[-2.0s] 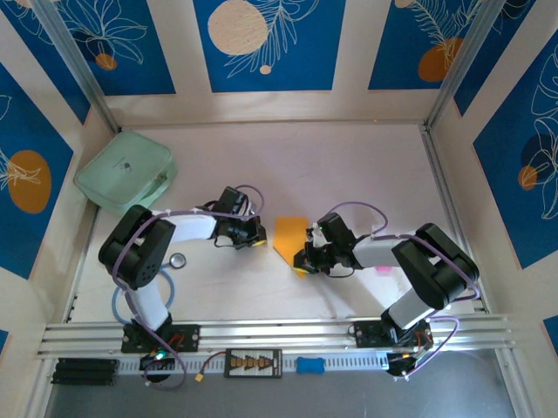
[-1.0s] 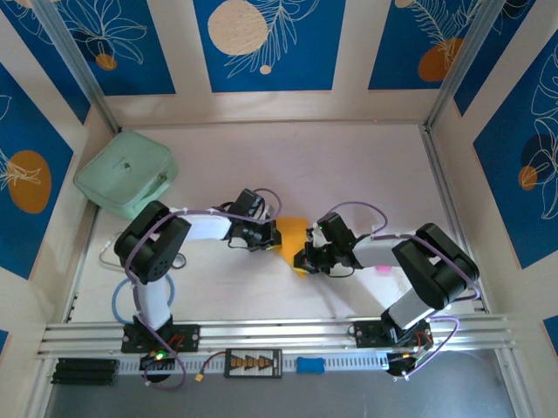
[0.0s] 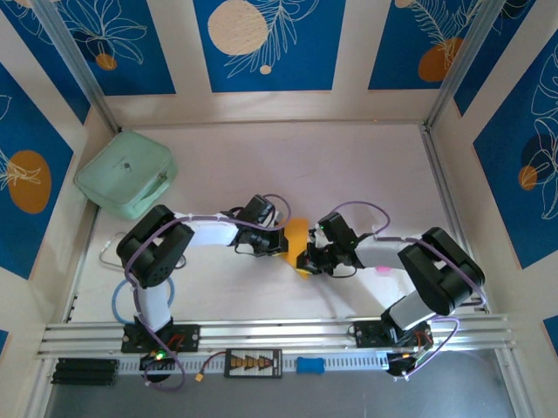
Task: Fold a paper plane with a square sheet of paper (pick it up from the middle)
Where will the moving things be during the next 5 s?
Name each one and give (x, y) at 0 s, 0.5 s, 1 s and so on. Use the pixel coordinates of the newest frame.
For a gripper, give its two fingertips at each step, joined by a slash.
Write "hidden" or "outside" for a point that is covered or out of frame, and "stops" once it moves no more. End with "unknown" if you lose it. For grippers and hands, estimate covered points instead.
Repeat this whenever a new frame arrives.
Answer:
robot's left gripper: (287, 251)/(287, 251) (286, 251)/(287, 251) (285, 251)/(286, 251) (285, 251)/(286, 251) (286, 252)/(286, 252) (282, 252)/(284, 252) (267, 239)/(273, 236) (263, 239)/(272, 235) (264, 242)/(273, 238) stops
robot's right gripper: (297, 267)/(297, 267) (293, 265)/(293, 265) (302, 274)/(303, 274) (305, 276)/(306, 276) (314, 281)/(315, 281) (310, 260)/(313, 262) (303, 254)/(310, 257) (303, 253)/(311, 256) (301, 253)/(308, 256) (300, 251)/(305, 252) (302, 249)/(305, 250)

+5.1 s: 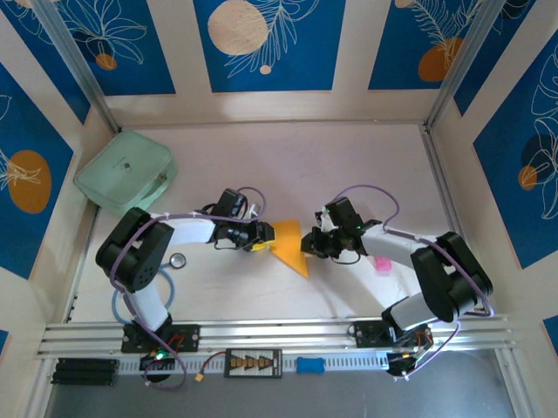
robot's left gripper: (266, 244)/(275, 239) (268, 243)/(276, 238) (268, 242)/(276, 238) (268, 243)/(276, 238) (267, 243)/(276, 238) (270, 240)/(278, 235) (275, 239)/(282, 234) (278, 233)/(279, 232) (274, 228)/(275, 227) (275, 229)/(279, 226) (279, 229)/(283, 226)
robot's right gripper: (302, 249)/(305, 250) (304, 248)/(306, 249) (303, 248)/(306, 249) (302, 247)/(304, 248) (305, 245)/(306, 245) (306, 246)/(307, 246) (307, 245)/(308, 246) (306, 244)/(310, 246) (303, 238)/(322, 246) (302, 239)/(319, 242) (296, 260)/(307, 254)

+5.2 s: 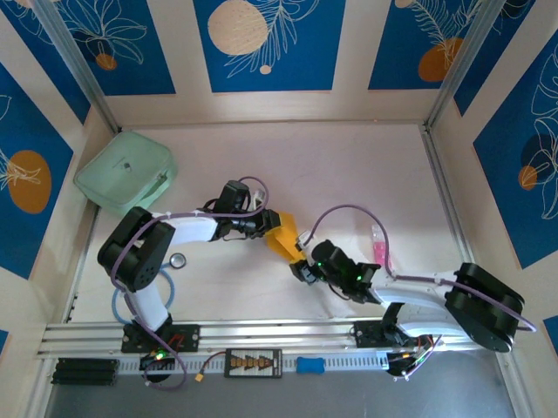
robot's left gripper: (279, 228)/(283, 225) (279, 227)/(283, 225) (280, 227)/(282, 225) (280, 226)/(282, 225) (278, 229)/(283, 225) (277, 229)/(278, 227) (276, 229)/(278, 228) (271, 232)/(278, 226) (256, 228)/(268, 219) (258, 229)/(261, 228) (264, 235)/(264, 235)
robot's right gripper: (294, 261)/(304, 253) (292, 260)/(302, 251) (294, 257)/(301, 251) (295, 256)/(301, 251) (298, 253)/(300, 252) (296, 256)/(299, 253) (296, 255)/(299, 253) (296, 255)/(297, 255) (291, 256)/(292, 256) stops

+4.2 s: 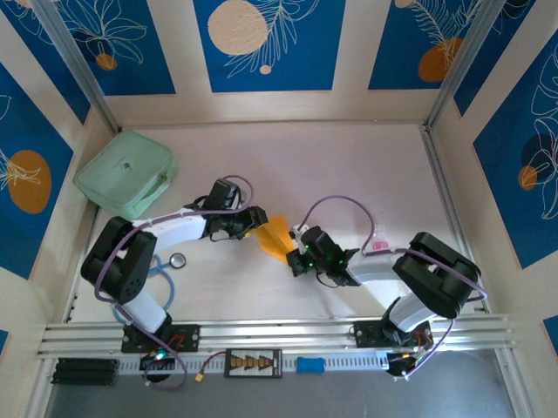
robot's left gripper: (255, 229)/(266, 222) (261, 228)/(262, 228) (265, 237)/(266, 237) (265, 239)/(266, 239) (264, 240)/(264, 240) (262, 241)/(262, 240) (266, 231)/(267, 231) (279, 237)/(279, 236) stops

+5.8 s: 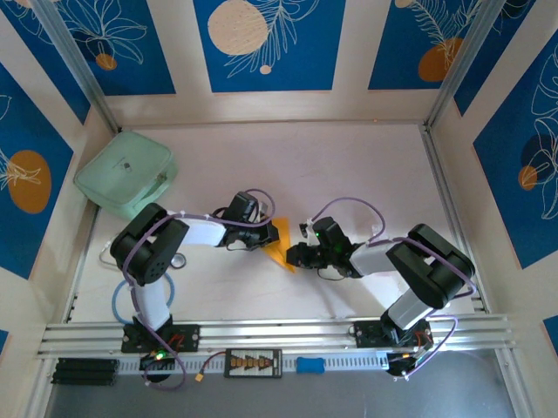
robot's right gripper: (286, 257)/(288, 258) (289, 264)/(291, 264) (290, 266)/(291, 266) (291, 269)/(292, 269) (292, 270)/(293, 271) (293, 271)/(294, 271) (294, 272)/(294, 272) (294, 272)/(295, 273) stops

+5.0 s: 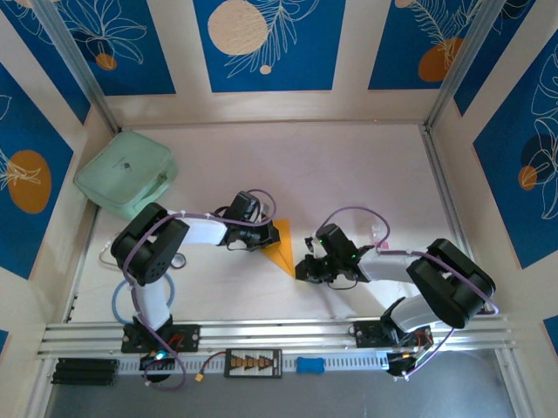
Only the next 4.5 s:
robot's right gripper: (296, 276)/(297, 277) (298, 279)/(301, 280) (281, 252)/(281, 252) (284, 262)/(284, 262) (285, 262)/(285, 262) (285, 262)/(286, 262) (286, 263)/(286, 264) (293, 273)/(293, 273) (300, 282)/(300, 283) (288, 255)/(288, 255)

